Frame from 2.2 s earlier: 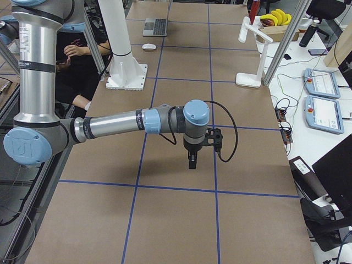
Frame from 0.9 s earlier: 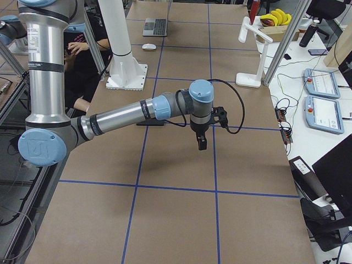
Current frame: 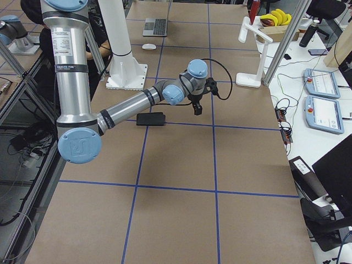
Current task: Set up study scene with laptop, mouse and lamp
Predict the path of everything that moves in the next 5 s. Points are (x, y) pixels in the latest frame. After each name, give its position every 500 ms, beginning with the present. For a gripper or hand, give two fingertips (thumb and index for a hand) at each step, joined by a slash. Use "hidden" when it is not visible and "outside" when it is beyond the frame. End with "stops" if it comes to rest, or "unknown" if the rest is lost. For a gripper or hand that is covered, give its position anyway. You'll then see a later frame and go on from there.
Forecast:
robot's left gripper: outside outside (173, 1)/(165, 0) (172, 4)/(163, 3) (172, 8)/(163, 6) (171, 10)/(163, 9) (170, 12)/(164, 10) (169, 11)/(164, 10) (166, 10)/(165, 10) (166, 8)/(165, 8) (169, 6)/(168, 5)

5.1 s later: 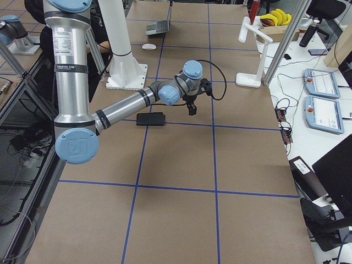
grey laptop: (158, 27) (171, 30) (183, 35) (194, 41) (201, 46) (203, 49) (205, 53) (207, 56) (207, 58) stops
robot's left gripper: (170, 5)/(170, 5) (181, 6)/(180, 6) (195, 9)/(194, 9) (206, 15)/(206, 15) (213, 22)/(213, 22) (219, 27)/(218, 27) (219, 35)/(218, 35) (219, 39)/(219, 39) (220, 43)/(219, 43) (222, 41)/(217, 42) (221, 34)/(210, 36)

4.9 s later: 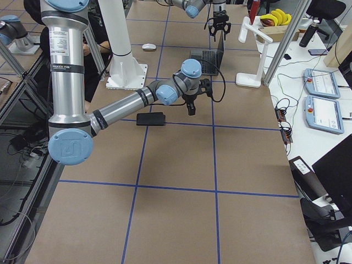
robot's left gripper: (223, 37)/(213, 39) (209, 23)/(197, 25) (197, 22)/(190, 27) (188, 22)/(184, 27) stops
robot's right gripper: (186, 99)/(190, 114) (175, 101)/(177, 115) (164, 98)/(164, 110) (155, 104)/(155, 116) (148, 108)/(148, 120) (146, 109)/(146, 122) (145, 112)/(146, 124) (144, 114)/(145, 124) (143, 115)/(143, 125) (142, 117)/(142, 126) (141, 120)/(141, 123)

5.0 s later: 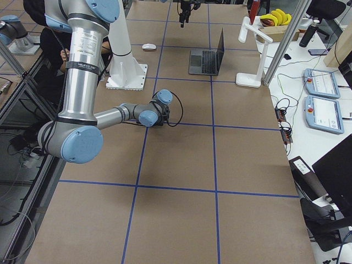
black mouse pad: (151, 119) (151, 118) (152, 118) (153, 117) (161, 114) (176, 102) (196, 86) (208, 75) (210, 78) (208, 87) (207, 96)
hand on the right: (64, 50)/(61, 53) (65, 50)/(61, 53) (65, 50)/(61, 53) (65, 50)/(62, 53) outside outside (79, 45)/(74, 53) stops
robot's right gripper: (141, 120)/(141, 123) (141, 120)/(141, 123) (142, 120)/(142, 121) (145, 119)/(145, 120) (155, 110)/(155, 110) (173, 95)/(173, 95) (187, 76)/(187, 77) (198, 67)/(198, 67) (205, 61)/(205, 62) (205, 55)/(205, 55) (204, 52)/(206, 56)

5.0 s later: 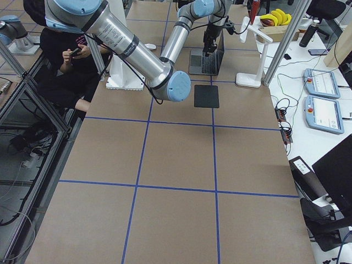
hand on the left: (69, 50)/(73, 52) (70, 50)/(73, 54) (70, 51)/(73, 56) (70, 51)/(72, 56) (69, 52)/(72, 56) (69, 51)/(72, 55) (68, 50)/(72, 54) (68, 51)/(73, 55) (69, 53)/(75, 57) (71, 55)/(77, 60) (72, 55)/(78, 61)
robot's left gripper: (182, 20)/(180, 25) (181, 21)/(179, 26) (173, 26)/(172, 31) (164, 30)/(163, 36) (154, 34)/(153, 40) (151, 40)/(149, 46) (151, 41)/(149, 47) stops
robot's right gripper: (204, 52)/(206, 56) (203, 50)/(208, 59) (201, 60)/(207, 70) (200, 66)/(206, 77) (199, 69)/(205, 79) (197, 69)/(203, 80) (197, 69)/(204, 80) stops

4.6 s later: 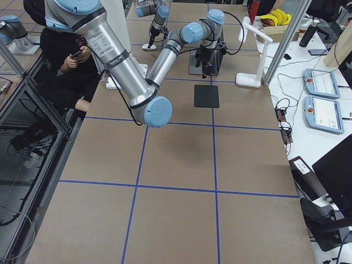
white computer mouse: (149, 47) (149, 47) (149, 47) (149, 47) (149, 46) (149, 45) (155, 46) (163, 46) (171, 49) (180, 51) (186, 53)
robot's left gripper: (149, 41)/(148, 47) (149, 43)/(148, 48) (148, 43)/(147, 48) (148, 44)/(147, 48) (147, 44)/(146, 48) (148, 42)/(147, 46) (152, 42)/(151, 45) (161, 43)/(160, 47) (173, 43)/(172, 47) (185, 48)/(184, 52) (192, 54)/(191, 59)
robot's right gripper: (197, 68)/(203, 78) (197, 67)/(203, 77) (197, 67)/(203, 77) (197, 66)/(203, 77) (197, 67)/(203, 77) (199, 68)/(205, 79) (209, 72)/(217, 83) (215, 83)/(222, 95) (215, 91)/(222, 104) (215, 98)/(221, 112) (216, 105)/(222, 119)

